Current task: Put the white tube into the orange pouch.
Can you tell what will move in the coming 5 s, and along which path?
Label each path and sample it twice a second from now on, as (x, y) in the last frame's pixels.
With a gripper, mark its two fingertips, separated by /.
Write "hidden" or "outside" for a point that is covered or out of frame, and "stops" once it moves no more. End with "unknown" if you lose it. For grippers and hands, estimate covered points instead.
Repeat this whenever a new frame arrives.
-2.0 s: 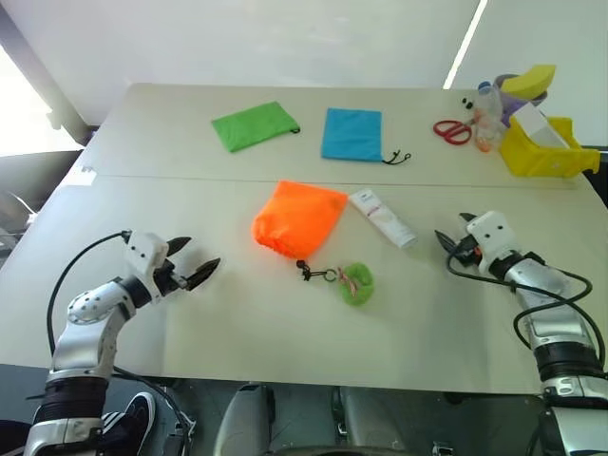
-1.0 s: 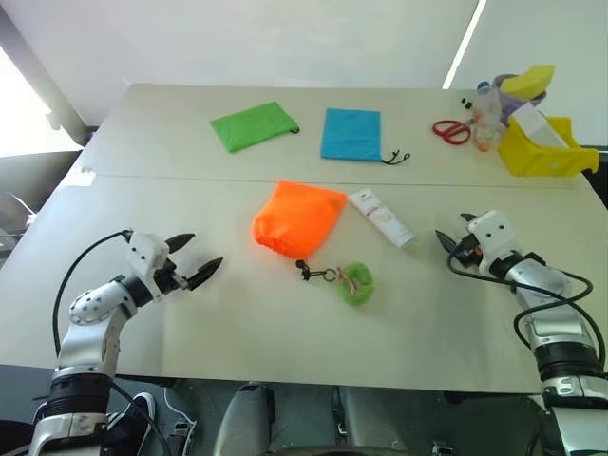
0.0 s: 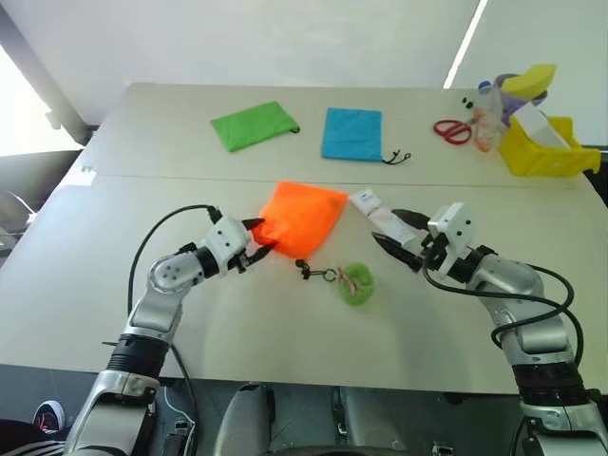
orange drawstring pouch: (298, 218) (293, 225) (282, 231) stops
white tube: (382, 218) (382, 218) (382, 218) (382, 218) (382, 218) (382, 218) (382, 218) (382, 218) (382, 218) (382, 217) (369, 232)
green fuzzy keychain: (356, 284) (355, 284) (354, 284) (356, 284) (359, 281) (372, 274) (386, 268) (386, 272) (382, 272) stops
left gripper: (265, 219)/(278, 242) (255, 247)/(257, 252) (258, 263)/(260, 267) (254, 257)/(256, 260) (257, 258)/(259, 262) (267, 259)/(269, 263) (276, 260)/(279, 265) (276, 266)/(279, 269) stops
right gripper: (390, 211)/(371, 233) (392, 211)/(373, 234) (354, 243)/(345, 274) (347, 268)/(340, 296) (357, 278)/(353, 299) (375, 277)/(371, 292) (392, 276)/(389, 285) (397, 252)/(384, 270) (407, 227)/(385, 244) (408, 225)/(388, 239) (396, 241)/(382, 255)

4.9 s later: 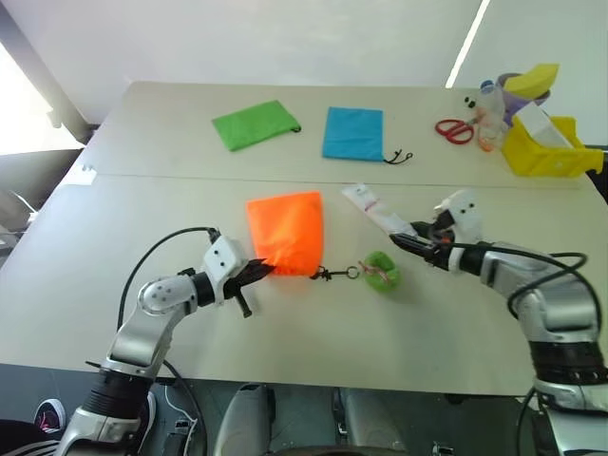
orange drawstring pouch: (287, 232) (285, 232) (284, 226) (283, 224) (281, 218) (281, 216) (274, 214) (271, 217) (273, 213) (270, 216) (268, 218)
white tube: (380, 213) (326, 307) (319, 290) (313, 287) (301, 270) (304, 264) (292, 269) (282, 264) (291, 257) (294, 266) (296, 271)
green fuzzy keychain: (381, 272) (377, 269) (363, 268) (352, 267) (340, 262) (337, 259) (334, 259) (331, 258) (329, 257) (326, 256) (324, 254)
left gripper: (273, 264)/(275, 268) (270, 265)/(273, 268) (273, 263)/(276, 266) (275, 264)/(278, 267) (275, 258)/(278, 261) (268, 254)/(270, 257) (245, 237)/(247, 240) (242, 242)/(244, 245) (259, 240)/(261, 243) (262, 243)/(264, 246) (265, 245)/(267, 248)
right gripper: (405, 224)/(389, 236) (363, 308)/(354, 333) (350, 294)/(337, 314) (342, 294)/(327, 312) (327, 274)/(311, 289) (331, 265)/(315, 277) (320, 272)/(305, 287) (311, 266)/(297, 282) (316, 255)/(302, 271) (318, 263)/(307, 282) (320, 267)/(310, 292)

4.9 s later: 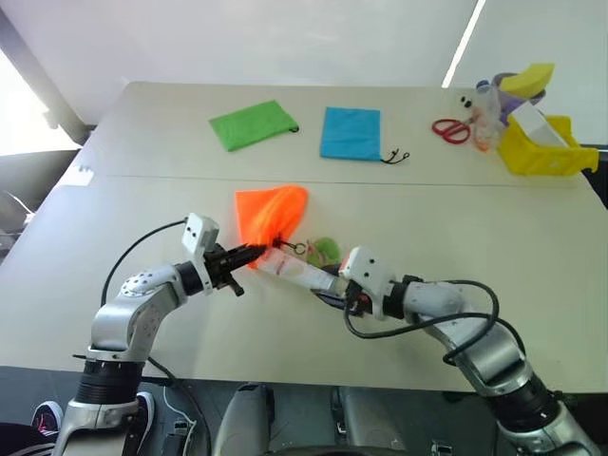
white tube: (296, 271) (296, 271) (296, 272) (295, 271) (296, 267) (297, 260) (295, 254) (293, 254) (287, 264) (283, 268) (279, 267)
left gripper: (265, 245)/(267, 248) (266, 243)/(268, 246) (268, 243)/(269, 246) (266, 246)/(268, 249) (265, 247)/(267, 249) (265, 244)/(267, 247) (262, 236)/(264, 239) (261, 232)/(263, 235) (252, 239)/(254, 242) (245, 239)/(247, 242) (241, 237)/(243, 239)
right gripper: (319, 268)/(311, 291) (324, 263)/(310, 297) (325, 258)/(310, 304) (325, 264)/(311, 300) (323, 268)/(308, 291) (321, 265)/(302, 282) (322, 257)/(302, 273) (322, 254)/(303, 270) (315, 264)/(300, 284) (312, 268)/(299, 289) (309, 266)/(294, 288)

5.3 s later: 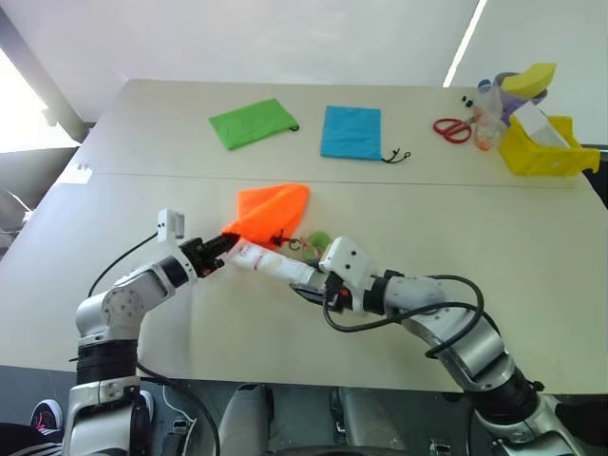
white tube: (275, 265) (290, 258) (297, 255) (290, 240) (285, 224) (282, 221) (278, 225) (274, 227) stops
green fuzzy keychain: (319, 249) (320, 249) (319, 249) (318, 248) hidden hidden hidden (319, 249) (319, 246) (322, 246) (342, 252)
left gripper: (237, 234)/(239, 237) (257, 235)/(258, 237) (266, 241)/(268, 244) (274, 245)/(276, 248) (280, 241)/(282, 244) (275, 245)/(277, 248) (267, 246)/(268, 249) (257, 247)/(259, 250) stops
right gripper: (305, 263)/(289, 286) (315, 261)/(298, 279) (323, 260)/(303, 275) (309, 242)/(289, 256) (301, 228)/(282, 240) (303, 222)/(276, 242) (318, 222)/(292, 246) (329, 225)/(303, 252) (326, 236)/(307, 257) (329, 244)/(317, 257) (347, 252)/(337, 264)

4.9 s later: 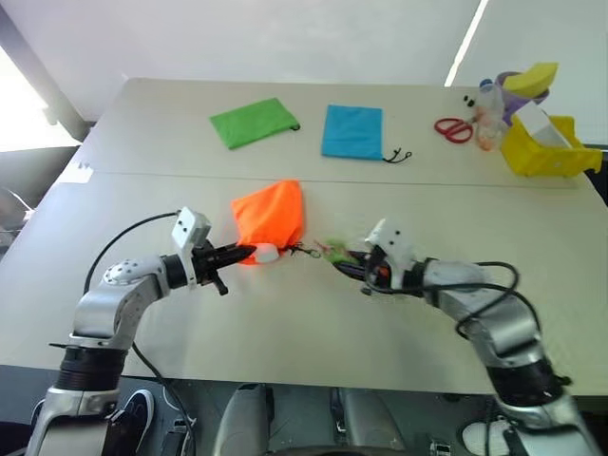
orange drawstring pouch: (270, 219) (266, 225) (269, 229) (274, 229) (278, 228) (283, 229) (280, 231) (275, 233) stops
white tube: (274, 228) (273, 231) (275, 236) (279, 234) (282, 231) (288, 232) (285, 234) (280, 235) (278, 236) stops
green fuzzy keychain: (338, 252) (359, 255) (369, 265) (370, 266) (367, 263) (365, 262) (363, 260) (368, 260) (369, 257) (369, 253) (372, 249)
left gripper: (256, 245)/(257, 248) (254, 259)/(256, 262) (255, 255)/(268, 276) (262, 242)/(274, 274) (267, 226)/(269, 255) (271, 212)/(272, 244) (345, 220)/(339, 253) (322, 258)/(310, 285) (317, 264)/(311, 279) (316, 266)/(313, 277) (307, 267)/(305, 275)
right gripper: (343, 252)/(333, 263) (363, 252)/(354, 268) (373, 262)/(364, 277) (374, 264)/(365, 278) (371, 261)/(363, 275) (370, 261)/(361, 274) (369, 259)/(360, 272) (373, 260)/(364, 273) (375, 256)/(366, 269) (374, 251)/(365, 265) (378, 247)/(369, 260)

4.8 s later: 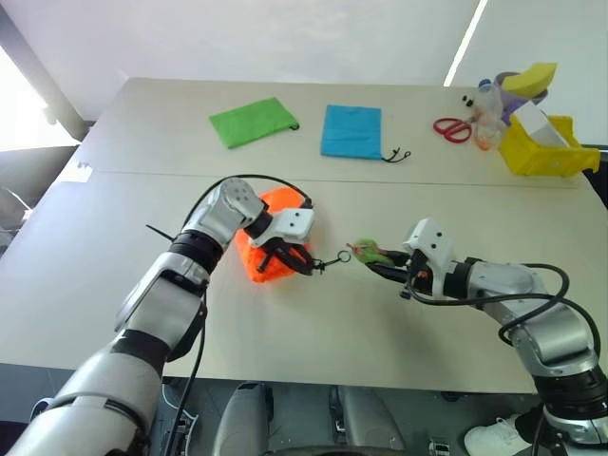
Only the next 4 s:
white tube: (277, 237) (272, 236) (264, 239) (266, 242) stops
green fuzzy keychain: (369, 252) (376, 245) (372, 242) (368, 250) (363, 257) (377, 260) (377, 261) (375, 262) (372, 262)
left gripper: (314, 267)/(313, 275) (295, 267)/(293, 275) (261, 276)/(258, 283) (273, 280)/(270, 288) (284, 285)/(281, 293) (277, 279)/(275, 287) (274, 254)/(274, 269) (273, 224)/(275, 248) (272, 195)/(276, 228)
right gripper: (374, 250)/(365, 264) (383, 242)/(375, 255) (380, 239)/(372, 252) (375, 248)/(368, 260) (371, 256)/(364, 269) (384, 259)/(376, 271) (384, 258)/(374, 273) (382, 257)/(370, 276) (380, 256)/(365, 278)

